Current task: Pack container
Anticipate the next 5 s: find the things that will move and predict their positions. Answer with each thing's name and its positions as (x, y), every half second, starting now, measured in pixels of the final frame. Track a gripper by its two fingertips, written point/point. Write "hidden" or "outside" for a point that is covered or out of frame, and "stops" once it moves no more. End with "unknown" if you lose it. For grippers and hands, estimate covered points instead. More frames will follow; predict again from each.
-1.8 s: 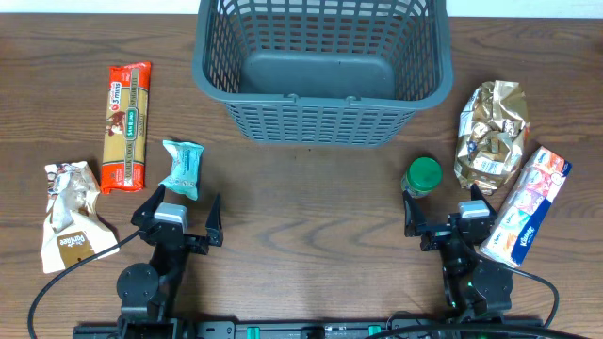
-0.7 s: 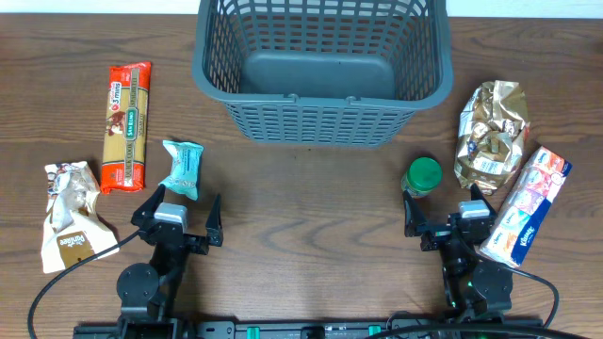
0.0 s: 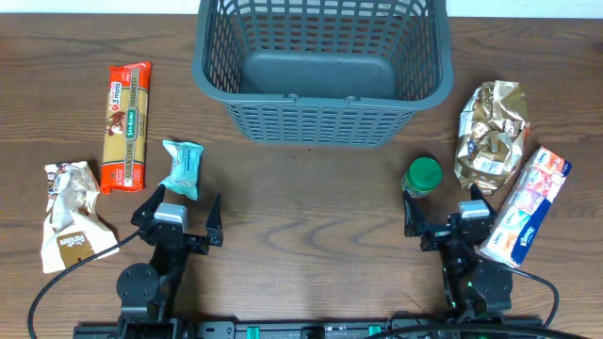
gold foil coffee bag: (492, 137) (492, 137) (492, 137) (492, 137) (492, 137) (492, 138) (488, 140) (480, 140) (476, 140) stops
robot's left gripper: (166, 186)/(217, 195) (163, 186)/(214, 194) (152, 183)/(203, 183) (153, 168)/(204, 166) stops
robot's right gripper: (413, 193)/(463, 187) (414, 190)/(460, 189) (460, 165)/(518, 175) (510, 98)/(576, 117) (498, 89)/(550, 106) (487, 101)/(533, 117) (475, 116)/(518, 130) (464, 119)/(505, 134) (457, 123)/(498, 136) (455, 126)/(495, 138) (460, 128)/(489, 137)

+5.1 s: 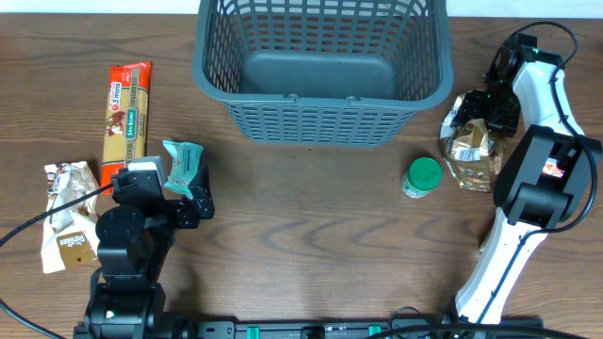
gold foil coffee bag: (474, 140) (474, 140) (474, 140) (474, 141) (473, 143) (483, 131) (479, 131) (477, 133) (477, 134) (473, 134) (465, 132)
robot's right gripper: (460, 128)/(489, 137) (461, 128)/(489, 136) (461, 129)/(488, 137) (462, 128)/(488, 136) (464, 129)/(489, 137) (482, 114)/(507, 121) (507, 107)/(507, 107) (488, 99)/(529, 110) (496, 92)/(541, 115) (475, 115)/(515, 137) (456, 121)/(492, 143)

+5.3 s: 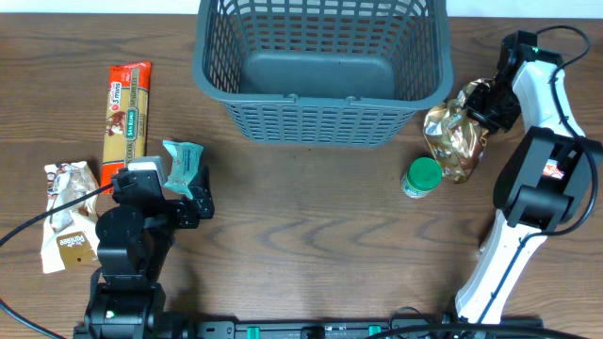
gold foil coffee bag: (459, 130) (459, 130) (461, 134) (477, 121) (497, 68) (435, 43) (375, 56) (354, 75) (337, 90) stops
robot's right gripper: (472, 127)/(476, 130) (472, 126)/(477, 130) (474, 126)/(480, 129) (495, 114)/(501, 118) (539, 19)/(548, 21) outside (333, 41)/(336, 34) (326, 93)/(330, 83) (335, 25)/outside (533, 51)/(585, 86) (498, 102)/(549, 132)

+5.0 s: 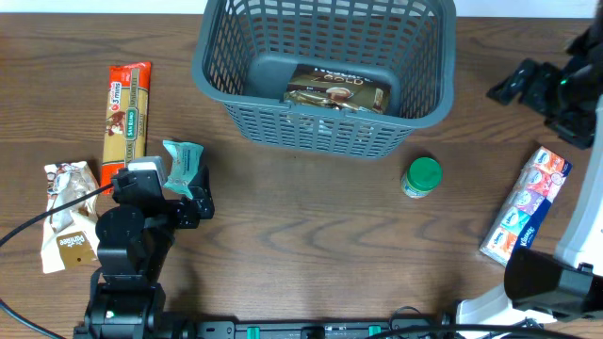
small jar with green lid: (421, 178) (421, 178) (421, 178) (421, 178) (423, 179) (426, 180) (425, 179) (425, 179) (425, 179) (429, 179) (439, 174)
robot's right gripper: (498, 102)/(549, 132) (446, 136)/(494, 157) (415, 158)/(459, 173) (409, 175)/(450, 190) (408, 179)/(445, 193) (419, 178)/(435, 185) (424, 174)/(435, 178) (424, 174)/(435, 178) (424, 174)/(436, 178) (427, 172)/(438, 177) (438, 171)/(450, 176)

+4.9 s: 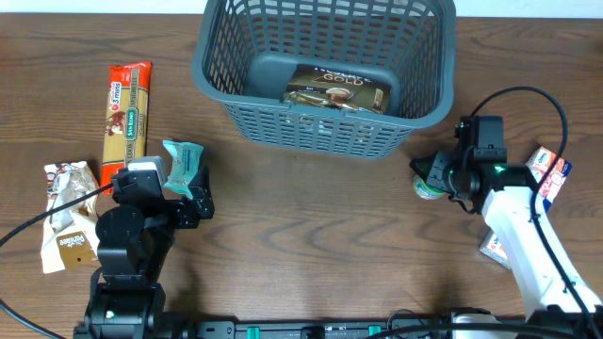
small jar with green lid: (433, 179) (464, 156) (494, 134) (514, 83) (492, 11) (428, 33) (364, 55) (325, 68) stops
robot's right gripper: (435, 172)/(446, 177) (459, 158)/(472, 164) (499, 124)/(513, 132) (539, 74)/(555, 83) outside/(512, 1) (376, 5)/outside (323, 46)/(334, 39) (318, 74)/(328, 68) (310, 81)/(335, 66) (306, 68)/(344, 47) (355, 20)/(406, 9)

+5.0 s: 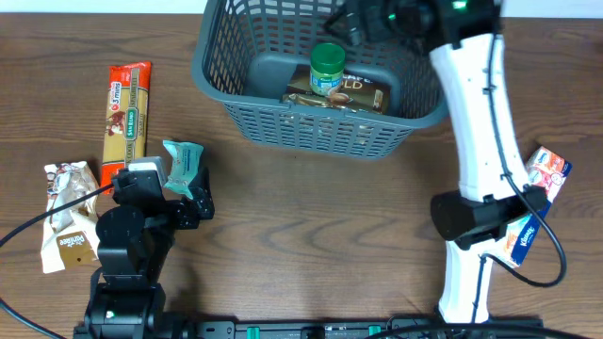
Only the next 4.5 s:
robot's right gripper: (355, 20)/(406, 9) (456, 20)/(513, 34) (528, 33)/(582, 63) (530, 103)/(577, 135) (555, 156)/outside (535, 187)/(581, 221) (524, 192)/(566, 223) (512, 196)/(551, 226) (508, 195)/(546, 225) (510, 192)/(547, 221)

